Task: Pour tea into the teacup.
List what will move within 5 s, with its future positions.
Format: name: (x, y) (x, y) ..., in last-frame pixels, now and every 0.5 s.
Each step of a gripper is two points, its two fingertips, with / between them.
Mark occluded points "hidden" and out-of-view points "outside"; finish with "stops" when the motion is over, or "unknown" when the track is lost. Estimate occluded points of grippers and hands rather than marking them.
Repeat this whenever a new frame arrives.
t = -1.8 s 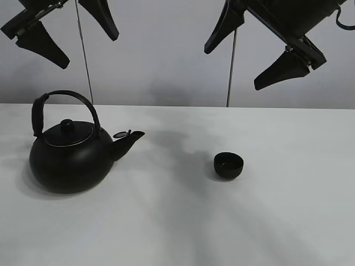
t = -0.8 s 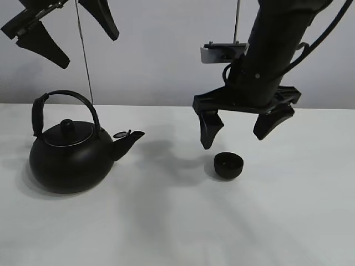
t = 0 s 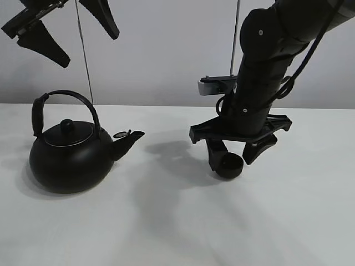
small black teacup: (229, 166) (228, 165) (220, 150) (195, 163) (183, 171) stops
right gripper: (214, 170)/(247, 163) (215, 168)/(245, 163) (207, 152)/(237, 149) (181, 167)/(211, 161) (169, 176)/(199, 169) (159, 166)/(202, 156) (201, 122)/(252, 114) (303, 69)/(332, 64) outside outside outside

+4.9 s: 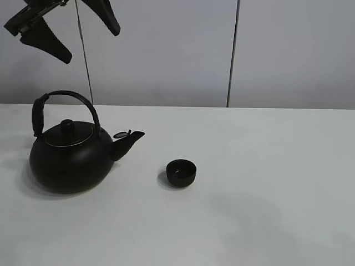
left gripper: (69, 60)/(118, 33) (70, 57)/(118, 30) (70, 54)/(118, 27) (70, 51)/(119, 25) (59, 31)/(88, 19) (59, 63)/(53, 60) (53, 130)/(48, 124) (51, 117)/(47, 112) (55, 115)/(50, 110) (60, 118)/(55, 113) (64, 118)/(59, 113)

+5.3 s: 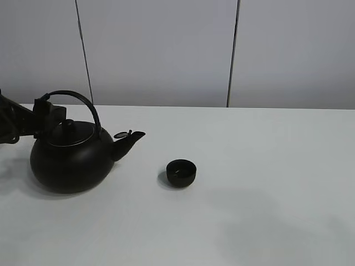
black teapot: (76, 151) (75, 151) (72, 153) (73, 152) (77, 146) (90, 141) (95, 137) (102, 139) (106, 136) (107, 137) (112, 135)
left gripper: (65, 115)/(61, 110) (57, 126)/(55, 113) (57, 130)/(54, 113) (60, 129)/(57, 111) (66, 123)/(64, 104) (79, 119)/(78, 99) (85, 114)/(85, 94) (92, 117)/(92, 97) (97, 114)/(98, 93) (99, 116)/(103, 93) (105, 115)/(109, 91)

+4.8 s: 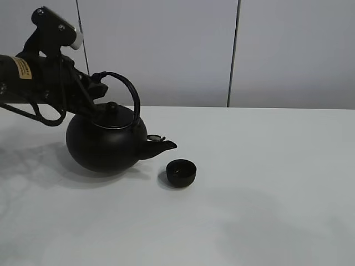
black teapot: (110, 135) (113, 136) (112, 136) (117, 132) (125, 124) (101, 121) (72, 137) (73, 144) (72, 146) stops
left gripper: (103, 115)/(107, 90) (107, 116)/(112, 91) (106, 117)/(112, 91) (110, 110)/(113, 89) (114, 98)/(112, 84) (86, 92)/(83, 83) (55, 108)/(51, 99) (55, 116)/(51, 106) (57, 110)/(51, 102) (58, 103)/(51, 97) (60, 97)/(52, 93)

